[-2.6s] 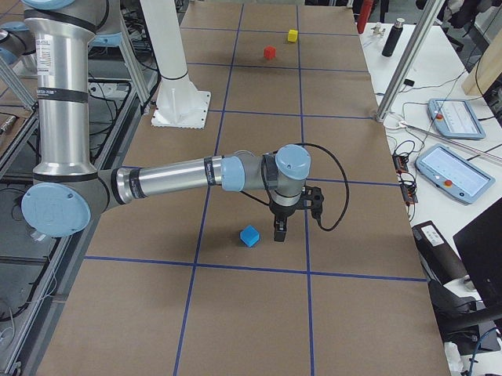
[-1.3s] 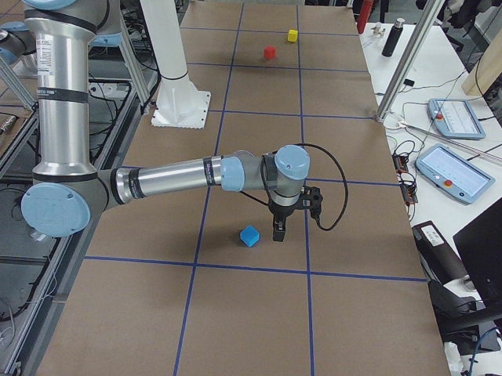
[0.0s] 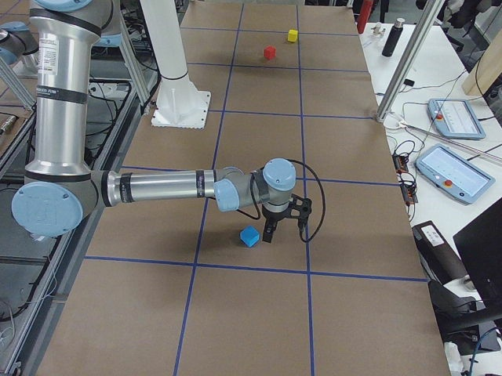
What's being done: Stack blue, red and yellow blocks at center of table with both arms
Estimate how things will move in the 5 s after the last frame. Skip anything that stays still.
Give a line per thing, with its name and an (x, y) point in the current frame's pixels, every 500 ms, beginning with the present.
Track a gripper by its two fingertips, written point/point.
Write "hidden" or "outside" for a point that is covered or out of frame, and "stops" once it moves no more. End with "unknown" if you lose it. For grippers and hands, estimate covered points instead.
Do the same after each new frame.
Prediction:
blue cube: (249, 236) (249, 236) (249, 236) (249, 236) (250, 236) (250, 237) (254, 228) (266, 198) (278, 169) (282, 145) (281, 123)
robot's right gripper: (275, 214)/(268, 237) (269, 220)/(257, 240) (264, 223)/(252, 242) (262, 224)/(249, 242) (260, 224)/(247, 242) (257, 226)/(244, 243) (254, 229)/(245, 242) (266, 213)/(259, 223) (283, 171)/(278, 181) (284, 129)/(281, 137) (280, 105)/(279, 113)

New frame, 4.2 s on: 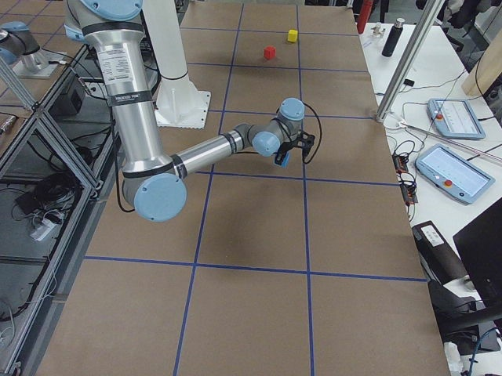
blue cube: (282, 159) (281, 137) (280, 116) (281, 107) (283, 109) stops
robot's right gripper: (284, 155)/(280, 164) (283, 118)/(280, 126) (280, 103)/(279, 111) (282, 102)/(282, 110) (285, 104)/(284, 111) stops

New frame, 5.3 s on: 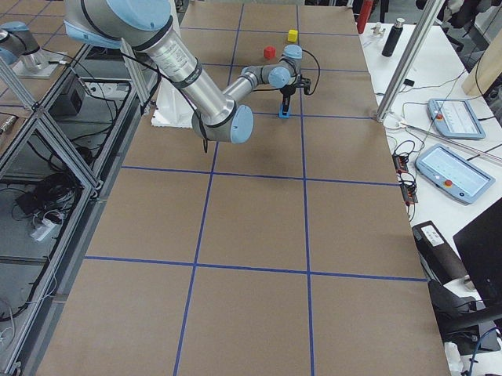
robot's left gripper: outside outside outside (274, 16)/(277, 22) (273, 33)/(273, 40) (275, 36)/(269, 43) (273, 42)/(265, 48) (274, 45)/(266, 51) stops
robot's right gripper: (285, 108)/(284, 114) (285, 108)/(284, 115) (286, 101)/(285, 113) (285, 106)/(284, 119) (282, 114)/(281, 128) (282, 118)/(281, 132) (281, 122)/(280, 136) stops

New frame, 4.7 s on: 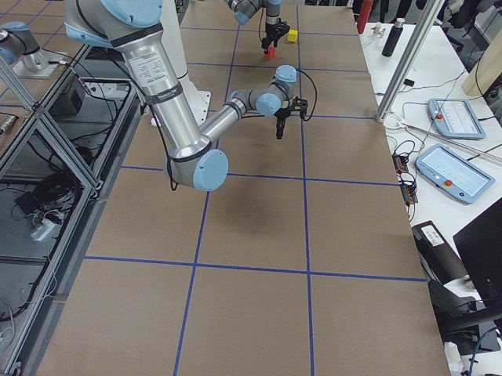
red cube: (270, 52) (271, 53) (271, 54) (272, 55) (277, 69) (282, 83) (287, 97) (286, 99) stops
robot's left gripper: (275, 48)/(266, 54) (274, 49)/(265, 55) (269, 52)/(265, 56) (274, 54)/(271, 58) (281, 68)/(279, 74) (287, 85)/(286, 91) (289, 94)/(287, 101) (287, 97)/(285, 104) stops
robot's right gripper: (281, 124)/(279, 138) (281, 124)/(279, 138) (281, 124)/(279, 138) (283, 129)/(281, 144) (289, 146)/(288, 161) (293, 166)/(293, 183) (293, 172)/(293, 191) stops

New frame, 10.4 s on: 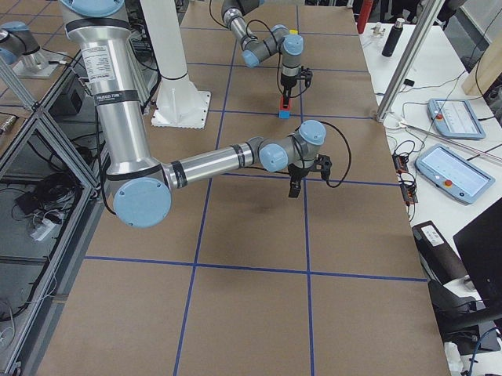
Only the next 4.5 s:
robot's left gripper: (286, 101)/(285, 108) (285, 100)/(284, 109) (286, 97)/(284, 108) (286, 79)/(283, 89) (290, 48)/(287, 58) (298, 28)/(294, 36) (303, 24)/(298, 31) (302, 26)/(297, 34) (300, 29)/(295, 36) (295, 32)/(290, 39)

